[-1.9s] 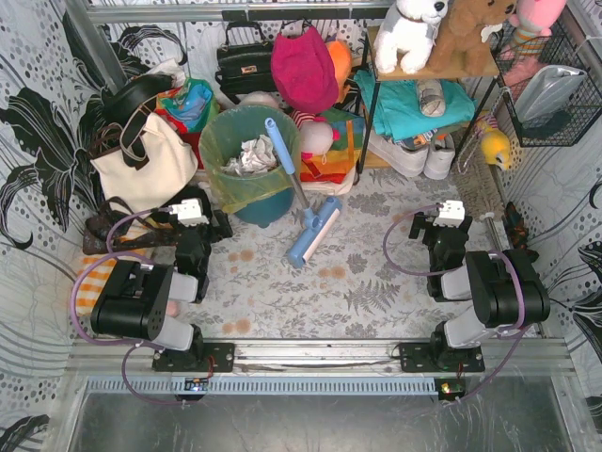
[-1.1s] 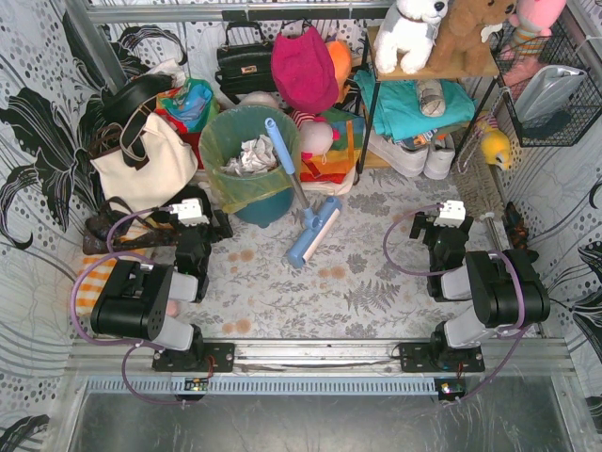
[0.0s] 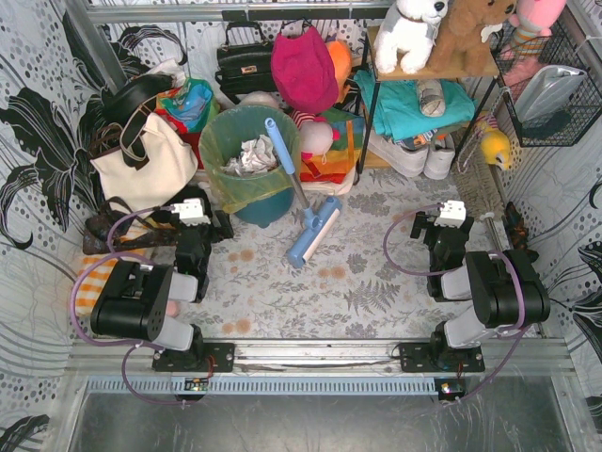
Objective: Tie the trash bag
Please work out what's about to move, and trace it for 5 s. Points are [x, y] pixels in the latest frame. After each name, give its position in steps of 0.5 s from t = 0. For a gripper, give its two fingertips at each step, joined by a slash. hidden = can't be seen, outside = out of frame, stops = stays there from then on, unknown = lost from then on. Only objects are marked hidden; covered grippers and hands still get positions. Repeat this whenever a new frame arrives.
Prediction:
robot's left gripper: [195, 214]/[225, 212] [204, 210]/[235, 210] [192, 218]/[224, 213] [188, 225]/[220, 218] [188, 218]/[221, 211] [190, 208]/[223, 202] [190, 187]/[224, 181] [200, 154]/[236, 153] [206, 156]/[242, 158] [204, 161]/[240, 163] [200, 162]/[236, 163]
robot's right gripper: [422, 216]/[453, 219] [426, 208]/[458, 212] [421, 209]/[454, 211] [416, 208]/[449, 208] [419, 198]/[452, 201] [418, 182]/[451, 188] [393, 176]/[422, 182] [358, 154]/[384, 157] [304, 163]/[323, 147] [285, 146]/[299, 127] [275, 150]/[285, 135]

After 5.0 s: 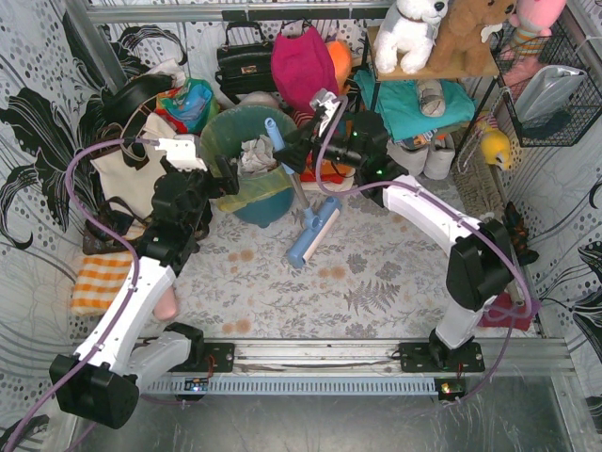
blue sponge mop: [302, 196] [303, 196] [325, 184] [416, 166] [436, 150] stops
robot's left gripper: [200, 162]/[236, 163] [199, 163]/[234, 163] [198, 163]/[233, 163] [196, 162]/[232, 163] [195, 163]/[231, 164] [193, 162]/[229, 162] [191, 163]/[227, 163] [174, 152]/[212, 144] [180, 163]/[215, 155] [187, 158]/[216, 151] [189, 146]/[212, 140]
robot's right gripper: [275, 151]/[284, 136] [277, 147]/[280, 142] [322, 138]/[327, 134] [433, 113]/[440, 113] [447, 100]/[454, 98] [443, 100]/[468, 95] [447, 92]/[479, 89] [343, 132]/[363, 134] [297, 124]/[316, 125] [292, 132]/[306, 133] [290, 135]/[303, 136]

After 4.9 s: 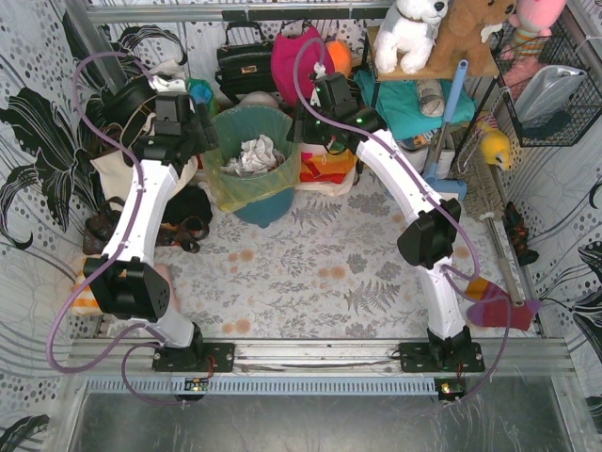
teal trash bin: [251, 167] [251, 167] [260, 170] [294, 187] [324, 209] [338, 232] [332, 232] [325, 233] [331, 232] stops
yellow translucent trash bag: [250, 158] [250, 158] [260, 162] [294, 182] [324, 208] [337, 234] [332, 228] [325, 226] [331, 225] stops
robot's left gripper: [185, 144]/[211, 138] [198, 146]/[206, 145] [205, 146]/[205, 146] [237, 163]/[237, 163] [282, 199]/[282, 199] [288, 227]/[288, 227] [281, 217]/[283, 217] [271, 207]/[287, 209] [278, 201]/[286, 203] [272, 195]/[287, 198] [241, 187]/[264, 188]
robot's right gripper: [290, 134]/[303, 135] [290, 136]/[298, 137] [298, 134]/[299, 134] [330, 160]/[330, 160] [381, 207]/[382, 207] [387, 231]/[388, 231] [380, 217]/[380, 217] [362, 217]/[377, 218] [379, 185]/[409, 189] [417, 217]/[445, 228] [392, 238]/[410, 248]

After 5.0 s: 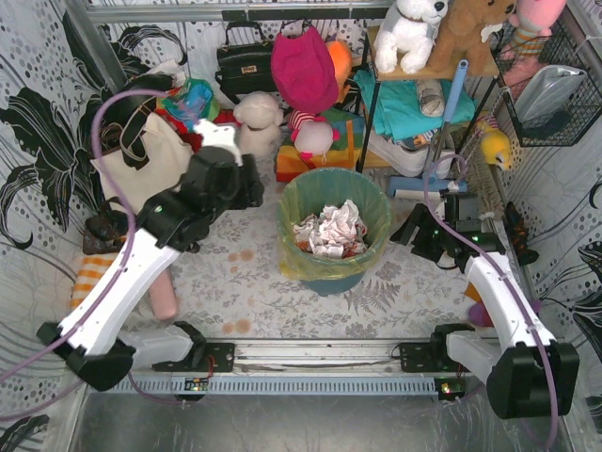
robot's left gripper: [240, 188]/[263, 188] [244, 255]/[265, 250] [269, 263]/[288, 258] [280, 270]/[293, 265] [283, 258]/[284, 258] [282, 241]/[282, 241] [285, 242]/[286, 242] [290, 245]/[291, 245] [290, 250]/[291, 250] stops
robot's right gripper: [392, 238]/[410, 248] [379, 237]/[394, 243] [379, 238]/[394, 243] [380, 239]/[395, 244] [381, 241]/[396, 246] [379, 242]/[391, 246] [373, 242]/[379, 245] [387, 249]/[387, 249] [389, 243]/[397, 246] [373, 234]/[380, 237] [371, 242]/[376, 244]

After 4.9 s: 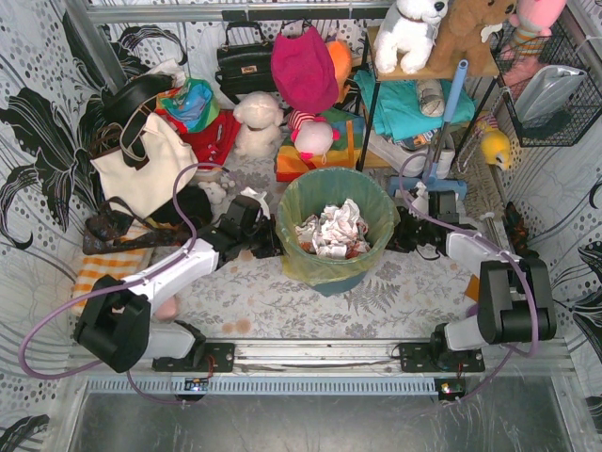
teal trash bin: [337, 232] [337, 232] [336, 233] [335, 239] [334, 242] [334, 242] [334, 242] [334, 242] [334, 243] [335, 247] [336, 251]
yellow translucent trash bag: [337, 226] [337, 225] [336, 227] [335, 232] [334, 232] [334, 229] [334, 229] [337, 230] [337, 231] [338, 236] [340, 241]
robot's left gripper: [291, 253]/[291, 253] [290, 253]/[291, 253] [281, 248]/[282, 248] [271, 247]/[271, 247] [270, 232]/[270, 232] [269, 214]/[269, 214] [277, 204]/[277, 204] [277, 210]/[278, 210] [278, 210]/[278, 210] [281, 244]/[281, 244] [278, 251]/[278, 251]
robot's right gripper: [371, 240]/[377, 243] [372, 247]/[372, 247] [388, 245]/[388, 245] [399, 234]/[399, 234] [398, 214]/[398, 214] [399, 199]/[399, 199] [391, 180]/[391, 180] [399, 201]/[411, 206] [391, 224]/[396, 227] [392, 233]/[392, 233] [397, 219]/[397, 219]

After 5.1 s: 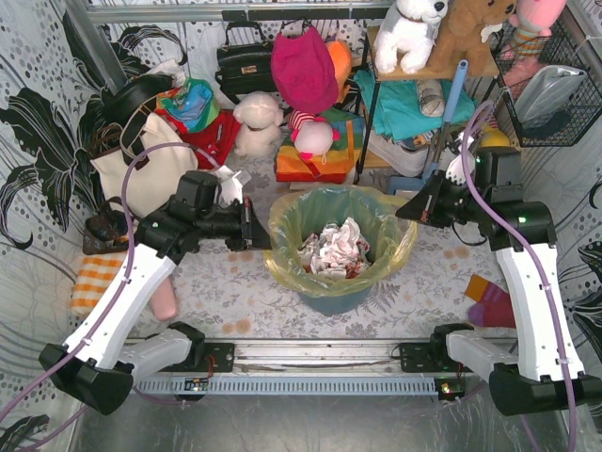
teal trash bin: [336, 251] [338, 241] [340, 230] [339, 215] [338, 200] [338, 210] [336, 227] [332, 235] [330, 238] [332, 237] [337, 228]
yellow translucent trash bag: [340, 240] [341, 228] [341, 216] [341, 200] [340, 193] [340, 204] [336, 221] [330, 230] [329, 230] [330, 227] [329, 219]
robot's left gripper: [277, 247]/[278, 247] [284, 224]/[284, 224] [283, 203]/[283, 203] [277, 194]/[277, 194] [279, 167]/[279, 167] [281, 187]/[281, 187] [276, 215]/[276, 215] [274, 228]/[274, 228] [274, 218]/[274, 218] [281, 210]/[281, 210] [269, 222]/[270, 222]
robot's right gripper: [397, 212]/[397, 212] [392, 193]/[392, 193] [397, 193]/[397, 193] [398, 180]/[398, 180] [402, 161]/[402, 161] [401, 174]/[401, 174] [390, 207]/[390, 207] [375, 212]/[375, 212] [376, 183]/[376, 183] [383, 183]/[383, 183] [382, 159]/[382, 159]

